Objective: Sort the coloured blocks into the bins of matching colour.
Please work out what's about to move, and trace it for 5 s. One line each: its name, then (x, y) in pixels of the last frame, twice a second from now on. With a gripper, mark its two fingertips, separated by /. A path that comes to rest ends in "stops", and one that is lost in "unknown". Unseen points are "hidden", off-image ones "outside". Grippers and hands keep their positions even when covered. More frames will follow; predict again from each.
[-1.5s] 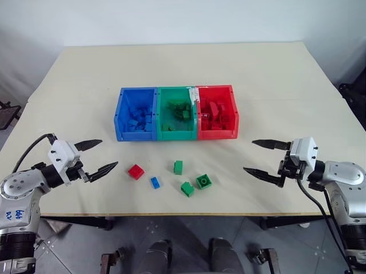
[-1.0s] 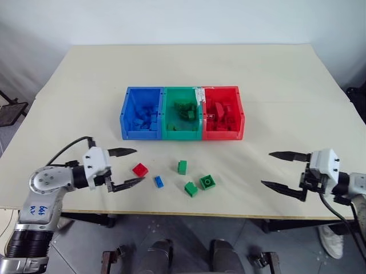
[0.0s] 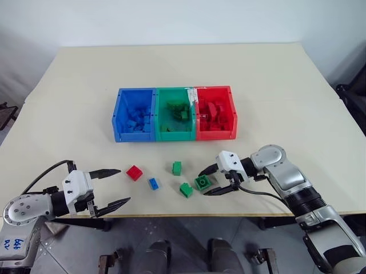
green square brick: (202, 183) (188, 149) (174, 115) (174, 117) (169, 118) (169, 118) (168, 118) hidden (172, 119) (173, 120) (177, 120)
green brick: (186, 190) (185, 190) (184, 191) (184, 191) (181, 191) (181, 184) (180, 175) (167, 111) (161, 116) (162, 116) (165, 116)
green brick: (177, 168) (175, 168) (174, 169) (174, 169) (171, 169) (171, 169) (170, 170) (169, 170) (168, 170) (169, 170) (172, 170)
small blue brick: (153, 184) (152, 184) (150, 185) (150, 185) (148, 186) (148, 186) (147, 186) (146, 187) (145, 188) (146, 187) (148, 186)
red brick: (134, 173) (133, 174) (131, 175) (131, 175) (128, 176) (128, 176) (127, 177) (125, 178) (124, 178) (125, 178) (128, 176)
left gripper: (121, 171)/(131, 197) (112, 169)/(125, 193) (102, 167)/(120, 188) (135, 159)/(145, 186) (146, 162)/(150, 191) (134, 167)/(141, 195) (124, 172)/(134, 198) (108, 166)/(124, 189) (104, 168)/(122, 190) (99, 160)/(113, 183) (130, 162)/(139, 181)
right gripper: (198, 175)/(203, 194) (186, 139)/(184, 156) (174, 103)/(164, 119) (214, 143)/(210, 170) (232, 162)/(230, 189) (203, 161)/(203, 186) (188, 163)/(186, 182) (173, 108)/(162, 122) (169, 97)/(155, 119) (226, 155)/(224, 184) (232, 160)/(228, 189)

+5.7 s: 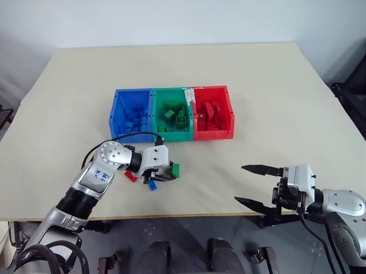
green brick: (176, 170) (174, 157) (171, 140) (169, 123) (174, 123) (174, 123) (175, 123) (177, 122) (173, 122) stops
small blue brick: (152, 184) (151, 185) (150, 185) (148, 186) (152, 184) (152, 184) (153, 184) (151, 146) (139, 107) (135, 110) (133, 116)
left gripper: (174, 164)/(176, 178) (152, 156)/(158, 172) (125, 145)/(136, 163) (97, 135)/(113, 155) (110, 157)/(116, 181) (153, 170)/(146, 195) (158, 178)/(151, 191) (149, 143)/(150, 150) (135, 105)/(140, 111) (121, 118)/(129, 129) (104, 144)/(115, 162)
right gripper: (241, 167)/(234, 197) (236, 160)/(229, 190) (229, 153)/(223, 182) (222, 145)/(217, 175) (226, 162)/(224, 192) (237, 172)/(236, 202) (237, 173)/(234, 203) (231, 155)/(223, 183) (231, 137)/(218, 162) (229, 138)/(218, 165) (222, 147)/(217, 176)

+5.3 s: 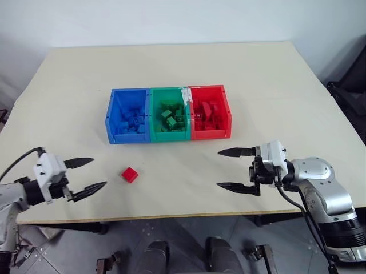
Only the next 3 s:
red brick: (130, 175) (123, 171) (128, 175) (140, 152) (210, 108) (212, 118) (215, 121)
left gripper: (94, 159)/(107, 182) (124, 166)/(138, 184) (127, 171)/(136, 179) (138, 148)/(148, 155) (208, 102)/(216, 115) (189, 94)/(199, 116) (115, 126)/(129, 148)
right gripper: (217, 153)/(216, 183) (227, 158)/(225, 188) (226, 156)/(223, 186) (229, 152)/(222, 181) (266, 138)/(244, 158) (262, 135)/(238, 156) (242, 137)/(228, 161)

